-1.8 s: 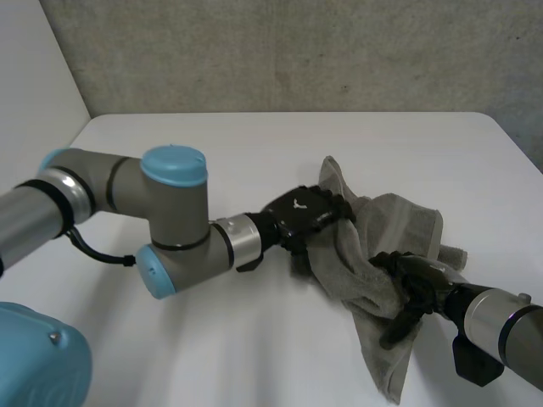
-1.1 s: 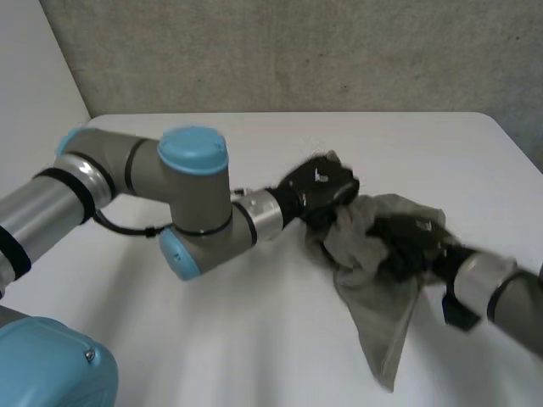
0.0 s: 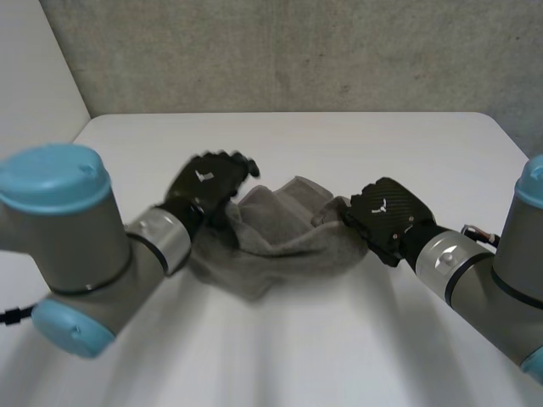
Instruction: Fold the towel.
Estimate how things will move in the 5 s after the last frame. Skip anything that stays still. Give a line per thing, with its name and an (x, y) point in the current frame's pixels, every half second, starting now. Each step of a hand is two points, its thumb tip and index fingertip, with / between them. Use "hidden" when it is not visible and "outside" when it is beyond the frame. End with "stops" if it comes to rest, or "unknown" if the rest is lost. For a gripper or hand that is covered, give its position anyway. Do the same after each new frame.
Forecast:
gray towel: (276, 239) (274, 243) (269, 220) (260, 181) (263, 204) (268, 232) (267, 235) (263, 233) (258, 231) (256, 227) (254, 222)
left hand: (234, 246)/(257, 175) (234, 270)/(262, 211) (229, 184)/(242, 168) (178, 166)/(188, 151) (167, 234)/(186, 196) (174, 271)/(201, 224) (170, 253)/(198, 217) (151, 255)/(176, 225) (132, 257)/(154, 233) (117, 247)/(133, 228) (102, 227)/(114, 209)
right hand: (361, 237)/(344, 217) (361, 262)/(344, 242) (363, 223)/(344, 198) (347, 197)/(330, 175) (353, 237)/(336, 212) (360, 273)/(343, 249) (359, 275)/(342, 255) (363, 274)/(347, 253) (367, 273)/(352, 250) (381, 264)/(366, 237) (393, 253)/(377, 226)

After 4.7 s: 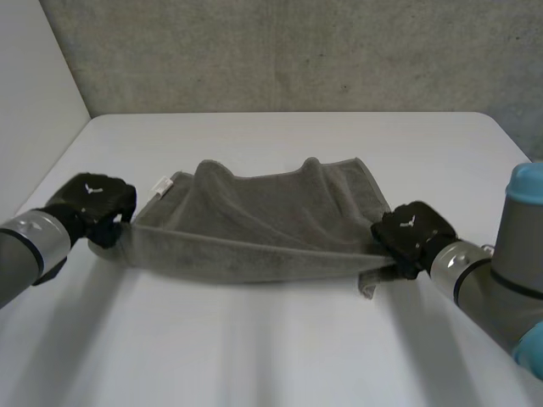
gray towel: (255, 224) (253, 221) (253, 212) (267, 184) (255, 64) (275, 185) (276, 176) (283, 169) (287, 209) (286, 217) (286, 223)
left hand: (113, 240)/(126, 223) (94, 219)/(106, 200) (81, 191)/(93, 171) (93, 135)/(105, 117) outside (119, 194)/(126, 179) (113, 192)/(118, 176) (70, 137)/(78, 114) (112, 169)/(122, 153) (122, 165)/(129, 125) (134, 171)/(137, 112)
right hand: (389, 259)/(373, 230) (396, 249)/(379, 224) (401, 222)/(385, 199) (406, 123)/(389, 101) outside (391, 220)/(372, 196) (417, 216)/(403, 192) (477, 148)/(455, 121) (440, 165)/(421, 148) (444, 166)/(423, 122) (448, 179)/(424, 115)

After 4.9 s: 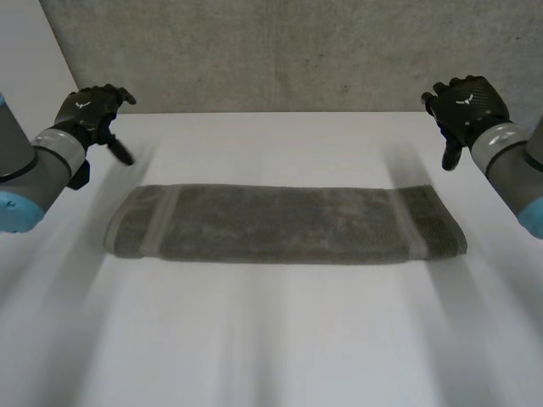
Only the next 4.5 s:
gray towel: (286, 223) (286, 223) (286, 223) (286, 223) (303, 225) (361, 233) (318, 234) (300, 234) (297, 234) (294, 234)
left hand: (131, 162)/(134, 103) (145, 208)/(147, 148) (145, 239)/(149, 181) (128, 248)/(137, 190) (124, 246)/(130, 187) (115, 240)/(119, 178) (118, 242)/(123, 181) (138, 244)/(145, 180) (169, 244)/(181, 178) (194, 245)/(210, 176)
right hand: (448, 167)/(424, 100) (447, 226)/(425, 173) (447, 259)/(426, 219) (446, 253)/(429, 223) (464, 239)/(451, 212) (507, 211)/(502, 176) (330, 208)/(321, 187) (291, 222)/(278, 204) (344, 247)/(328, 224) (386, 267)/(367, 240)

